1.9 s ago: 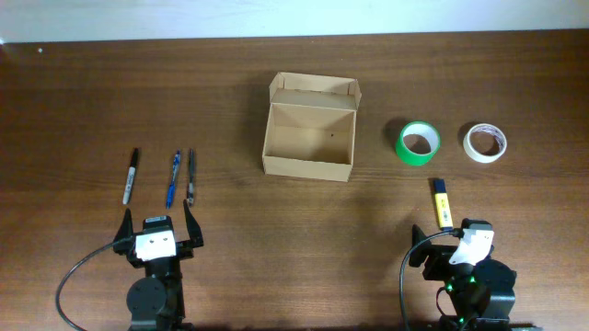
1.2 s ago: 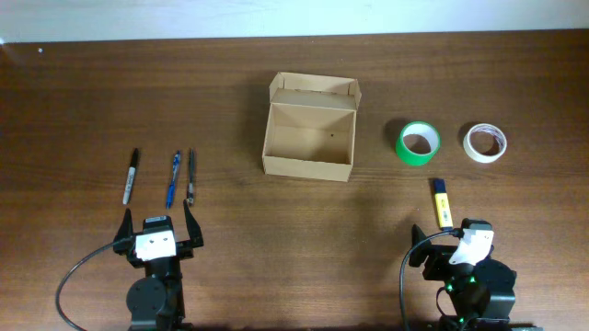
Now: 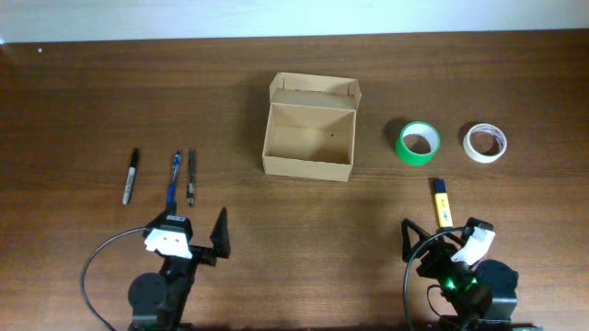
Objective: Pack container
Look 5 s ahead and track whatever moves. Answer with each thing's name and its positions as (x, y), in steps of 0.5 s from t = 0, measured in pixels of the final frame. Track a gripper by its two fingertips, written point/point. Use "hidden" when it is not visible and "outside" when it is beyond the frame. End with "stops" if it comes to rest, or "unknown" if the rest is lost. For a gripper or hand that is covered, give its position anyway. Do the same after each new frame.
green tape roll: (418, 143) (418, 143) (418, 143) (418, 143) (418, 143) (418, 141) (420, 84) (294, 89) (294, 108) (295, 128) (295, 132)
robot's left gripper: (178, 203)/(224, 210) (150, 200)/(203, 200) (124, 139)/(176, 134) (146, 160)/(190, 154) (149, 165)/(193, 158) stops
robot's right gripper: (406, 222)/(437, 230) (418, 183)/(460, 187) (435, 96)/(483, 105) (424, 120)/(464, 132) (418, 139)/(452, 151) (434, 152)/(435, 152) (435, 92)/(436, 92) (316, 82)/(317, 82) (312, 103)/(312, 103) (311, 123)/(311, 122) (311, 127)/(311, 127)

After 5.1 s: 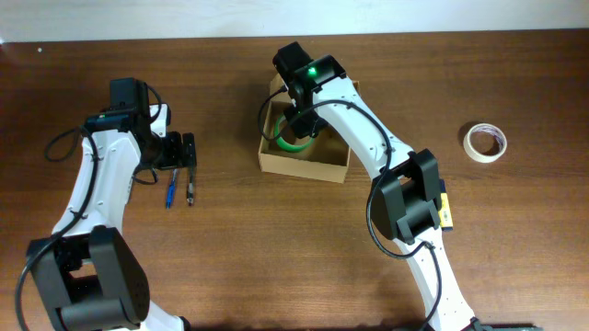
white tape roll: (485, 143) (485, 143) (485, 143) (485, 143) (485, 143) (482, 145) (439, 143) (369, 138) (300, 133) (289, 135) (288, 140)
robot's right gripper: (311, 128)/(311, 128) (307, 137)/(313, 134) (322, 80)/(345, 70) (545, 102)/(576, 117) (506, 139)/(523, 159) (483, 153)/(495, 170) (489, 148)/(489, 148) (348, 58)/(348, 58) (299, 121)/(299, 121) (305, 118)/(305, 118) (300, 135)/(311, 124)

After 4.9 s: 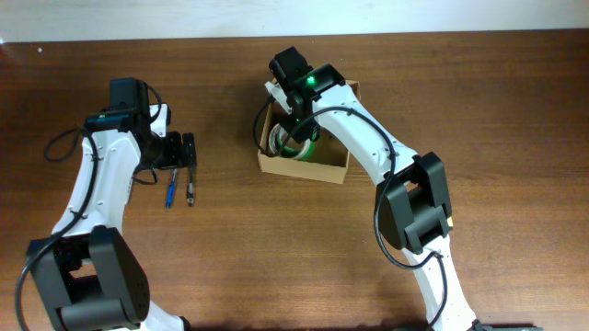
yellow highlighter: (443, 204) (443, 204) (443, 204) (443, 204) (443, 204) (443, 204) (443, 184) (412, 113) hidden hidden hidden
robot's right gripper: (300, 132)/(309, 123) (335, 69)/(364, 54) (450, 145)/(481, 147) (433, 195)/(460, 196) (432, 209)/(458, 212) (433, 210)/(452, 212) (436, 200)/(446, 201) (421, 114)/(432, 114) (312, 123)/(319, 115) (301, 131)/(307, 122) (312, 133)/(318, 123)

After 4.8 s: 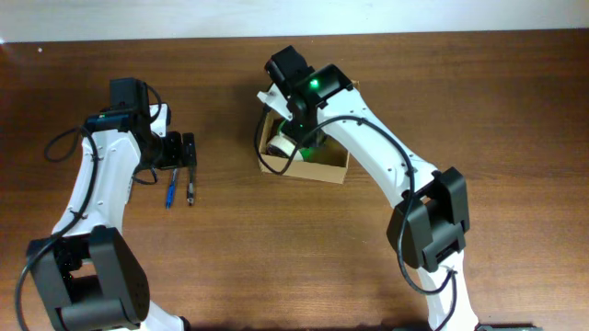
black-capped marker: (131, 176) (131, 176) (131, 176) (131, 176) (131, 176) (131, 176) (132, 176) (124, 140) (108, 85) hidden hidden
robot's left gripper: (149, 164)/(193, 158) (149, 164)/(193, 158) (153, 157)/(195, 151) (103, 128)/(155, 127) (85, 151)/(122, 148) (114, 169)/(146, 169) (128, 187)/(147, 186) (134, 166)/(135, 166) (166, 62)/(167, 63) (291, 122)/(291, 123) (293, 137)/(293, 137)
robot's right gripper: (305, 132)/(311, 123) (318, 130)/(325, 120) (478, 75)/(509, 72) (494, 120)/(542, 143) (485, 126)/(530, 149) (485, 126)/(530, 149) (486, 123)/(531, 146) (486, 123)/(531, 145) (486, 123)/(531, 145) (484, 127)/(529, 150) (483, 132)/(528, 155)

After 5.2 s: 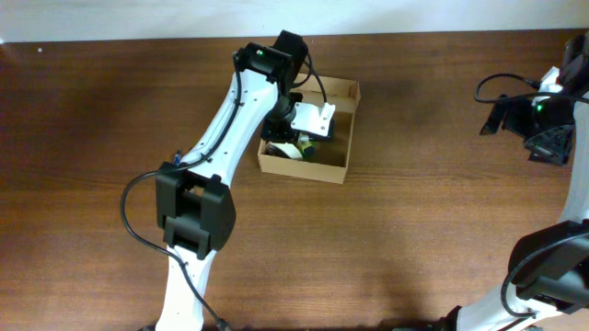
black-capped marker: hidden hidden (308, 119) (317, 123) (322, 125) stops
blue pen: (173, 179) (173, 179) hidden hidden (173, 179) (173, 179) (173, 179) (171, 179) (171, 134) (172, 88) hidden
robot's left gripper: (294, 139)/(294, 139) (298, 134)/(296, 143) (265, 71)/(271, 90) (148, 131)/(183, 137) (168, 164)/(193, 166) (152, 169)/(175, 174) (161, 175)/(181, 180) (169, 178)/(176, 179) (179, 153)/(179, 153) (232, 60)/(232, 60) (307, 115)/(307, 115)

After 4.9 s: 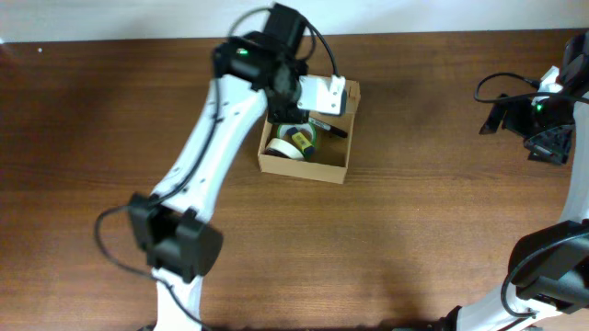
dark grey pen: hidden (190, 177) (190, 177) (190, 177) (190, 177) (191, 177) (193, 177) (186, 148) hidden hidden hidden
robot's left gripper: (307, 107)/(307, 108) (308, 126)/(308, 126) (313, 121)/(311, 136) (216, 50)/(227, 71) (148, 171)/(165, 172) (187, 180)/(202, 182) (191, 181)/(206, 182) (196, 177)/(196, 177) (212, 72)/(212, 73) (309, 115)/(309, 115) (308, 131)/(307, 134)

